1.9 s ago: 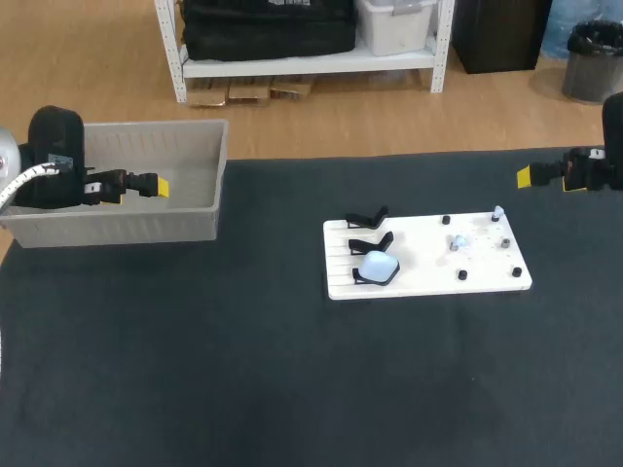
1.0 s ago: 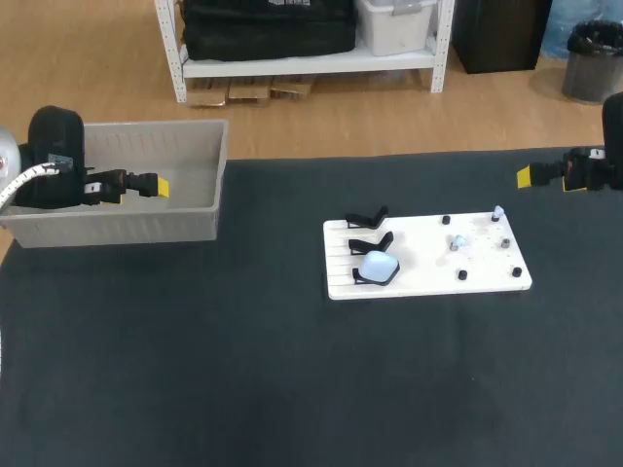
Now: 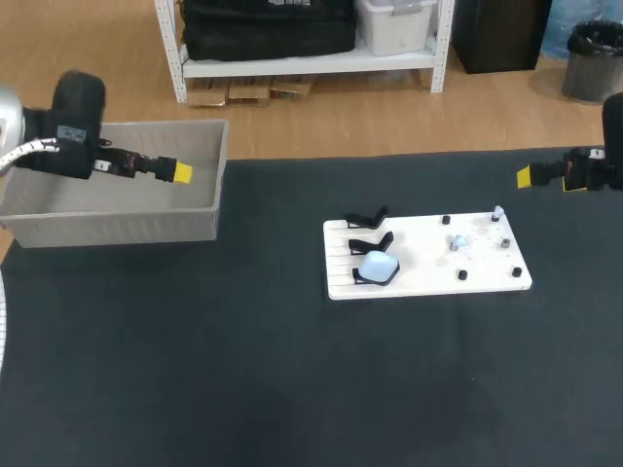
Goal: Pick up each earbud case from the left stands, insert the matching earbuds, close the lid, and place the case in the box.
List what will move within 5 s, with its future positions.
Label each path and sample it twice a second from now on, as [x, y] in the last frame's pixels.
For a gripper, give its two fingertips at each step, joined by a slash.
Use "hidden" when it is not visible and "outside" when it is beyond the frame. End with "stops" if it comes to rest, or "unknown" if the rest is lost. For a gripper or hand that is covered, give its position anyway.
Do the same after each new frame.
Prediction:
robot's left gripper: [148, 166]/[186, 174] [190, 161]/[210, 190] [251, 187]/[254, 226] [293, 217]/[294, 258] [326, 245]/[327, 282] [337, 254]/[338, 277] [346, 254]/[348, 277] [357, 256]/[358, 277] [363, 258]/[364, 278] [368, 259]/[370, 278] [371, 259]/[373, 277]

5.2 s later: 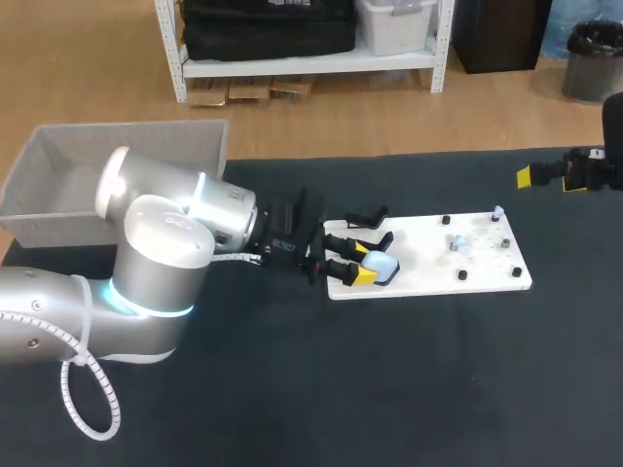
light blue earbud case: [379, 267] [377, 256] [372, 223] [361, 207] [362, 209] [368, 210] [378, 211] stops
robot's left gripper: [372, 261]/[374, 277] [373, 258]/[374, 267] [371, 223]/[371, 234] [360, 207]/[359, 220] [361, 208]/[360, 220] [369, 211]/[369, 223] [379, 210]/[379, 222] stops
robot's right gripper: [522, 184]/[564, 188] [522, 184]/[564, 188] [522, 184]/[564, 188] [522, 184]/[564, 188] [522, 184]/[564, 188] [510, 194]/[550, 189] [478, 203]/[518, 190] [451, 220]/[494, 206] [413, 227]/[457, 209] [391, 228]/[437, 211] [385, 226]/[432, 210]

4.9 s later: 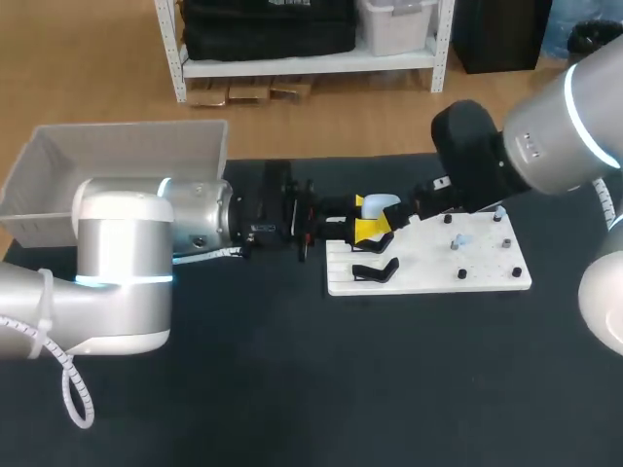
robot's right gripper: [386, 227]/[433, 211] [384, 224]/[431, 210] [387, 221]/[434, 208] [387, 210]/[435, 198] [429, 173]/[478, 153] [477, 203]/[526, 177] [480, 214]/[520, 192] [487, 219]/[515, 206] [493, 216]/[515, 206] [493, 221]/[515, 211] [492, 221]/[512, 212]

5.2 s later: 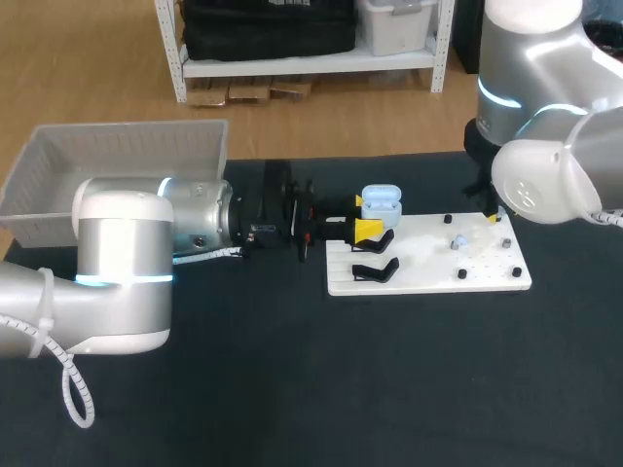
light blue earbud: [500, 211] [501, 212] [502, 212] hidden hidden hidden hidden [409, 203] [399, 192] [388, 194] [383, 193]
robot's right gripper: [494, 221]/[512, 213] [495, 221]/[510, 214] [499, 220]/[507, 216] [506, 207]/[514, 203] [487, 181]/[497, 176] [456, 185]/[466, 179] [442, 182]/[454, 178] [405, 209]/[418, 210] [401, 199]/[413, 201] [385, 202]/[396, 206] [384, 197]/[396, 201]

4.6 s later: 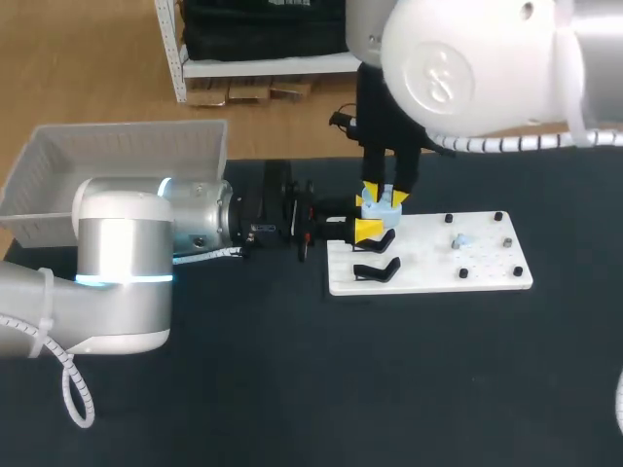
robot's right gripper: [385, 203]/[397, 206] [382, 198]/[393, 202] [386, 196]/[397, 200] [380, 195]/[390, 201] [382, 196]/[391, 201] [382, 197]/[391, 203] [384, 200]/[393, 205] [385, 204]/[394, 209] [377, 186]/[402, 201] [438, 164]/[468, 175] [467, 194]/[509, 209]

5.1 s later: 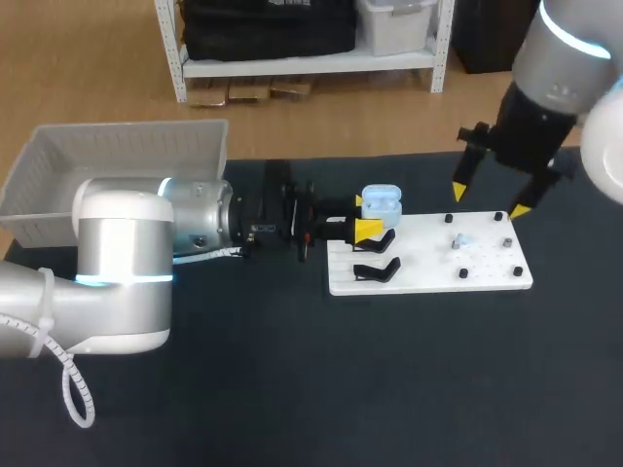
light blue earbud: [460, 240] [460, 240] [460, 240] [460, 240] [460, 240] [461, 240] [461, 240] [461, 240] [465, 229] [471, 206] [480, 173]
robot's right gripper: [464, 200]/[510, 216] [467, 230]/[495, 239] [457, 236]/[481, 243] [457, 240]/[478, 247] [457, 242]/[475, 248] [456, 244]/[473, 250] [455, 243]/[471, 248] [460, 243]/[469, 247] [460, 237]/[470, 240] [472, 214]/[483, 217] [470, 169]/[483, 171]

